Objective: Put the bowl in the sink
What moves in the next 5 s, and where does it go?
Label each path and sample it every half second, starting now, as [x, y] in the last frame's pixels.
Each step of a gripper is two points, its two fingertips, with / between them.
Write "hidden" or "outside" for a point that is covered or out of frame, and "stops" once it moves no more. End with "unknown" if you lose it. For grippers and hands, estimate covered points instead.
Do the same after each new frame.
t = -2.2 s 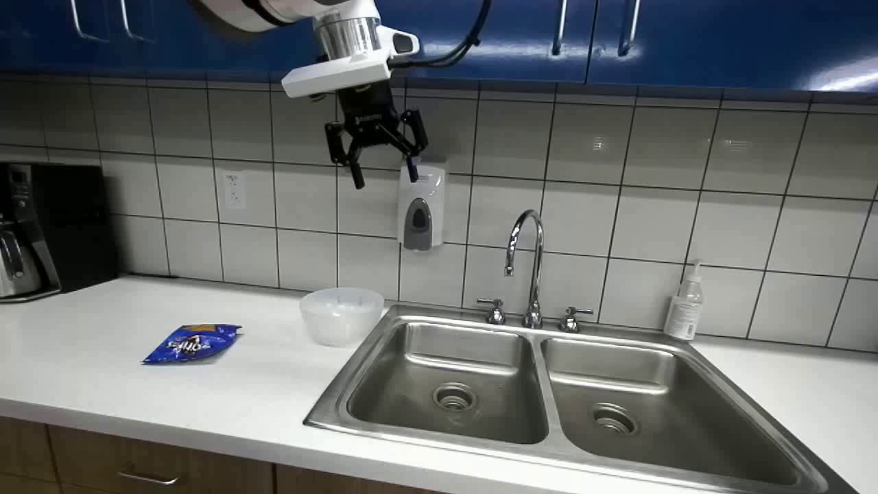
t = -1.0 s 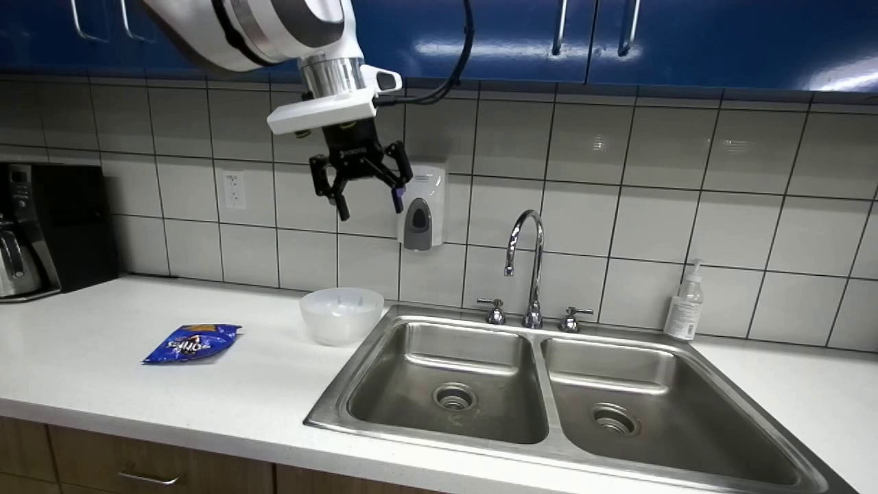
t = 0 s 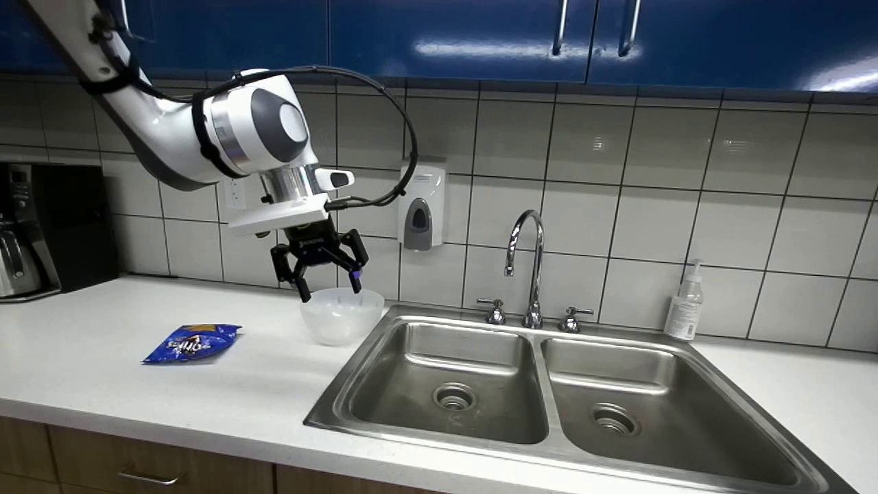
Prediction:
translucent plastic bowl: [342, 316] [342, 316] [342, 316] [342, 316] [342, 316] [342, 316] [343, 316] [346, 316] [348, 316] [362, 302] [374, 293]
gripper: [356, 291]/[309, 301] [339, 292]/[294, 301] [332, 290]/[291, 299] [327, 296]/[288, 305] [325, 302]/[288, 310] [324, 307]/[287, 315] [320, 310]/[295, 315] [310, 315]/[306, 316] [309, 316]/[307, 316] [327, 302]/[325, 302] [333, 292]/[331, 293]

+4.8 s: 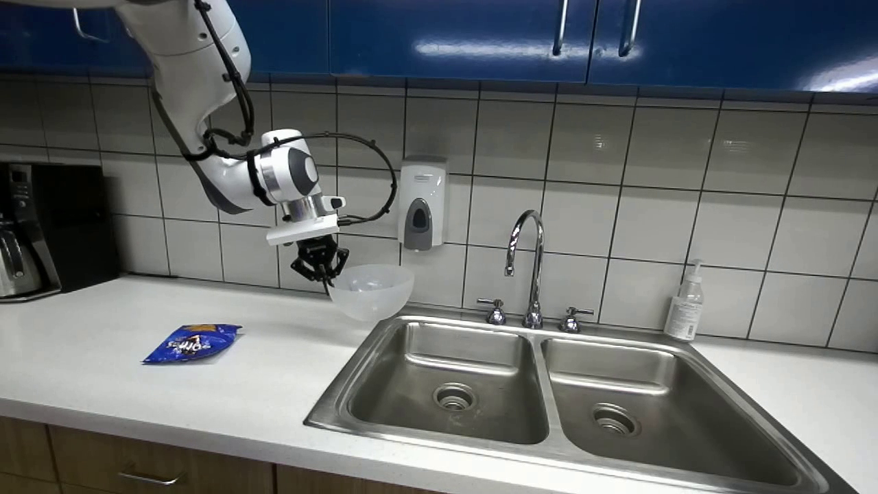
translucent plastic bowl: [372, 292] [377, 296] [395, 306] [420, 321] [441, 334] [458, 350] [465, 367] [467, 378] [464, 385] [464, 389] [465, 393]
gripper: [332, 293]/[330, 294] [335, 295]/[334, 296] [352, 305]/[350, 306] [376, 317]/[374, 318] [398, 333]/[397, 333] [419, 349]/[418, 349] [427, 362]/[425, 362] [428, 372]/[426, 372] [425, 379]/[423, 379] [427, 383]/[425, 383] [429, 386]/[425, 386]

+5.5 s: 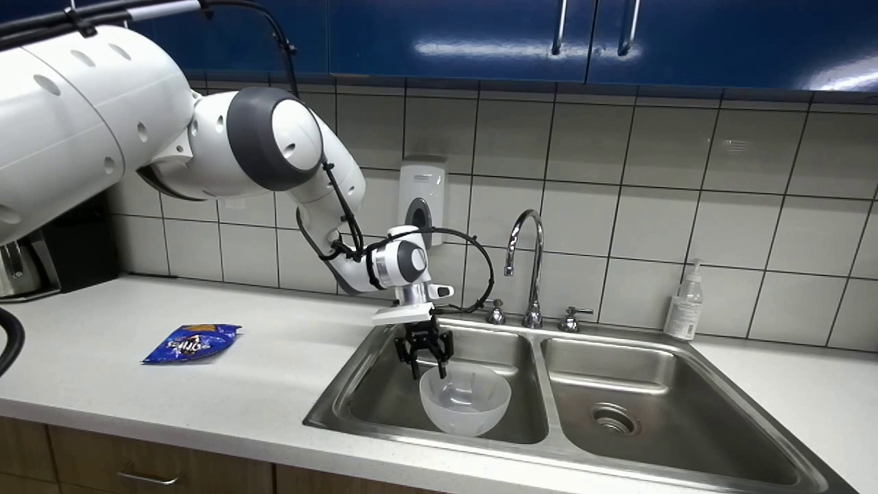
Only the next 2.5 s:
gripper: [443, 378]/[418, 380] [461, 362]/[427, 365] [478, 334]/[443, 337] [464, 317]/[425, 319] [428, 307]/[385, 309] [366, 316]/[316, 320]

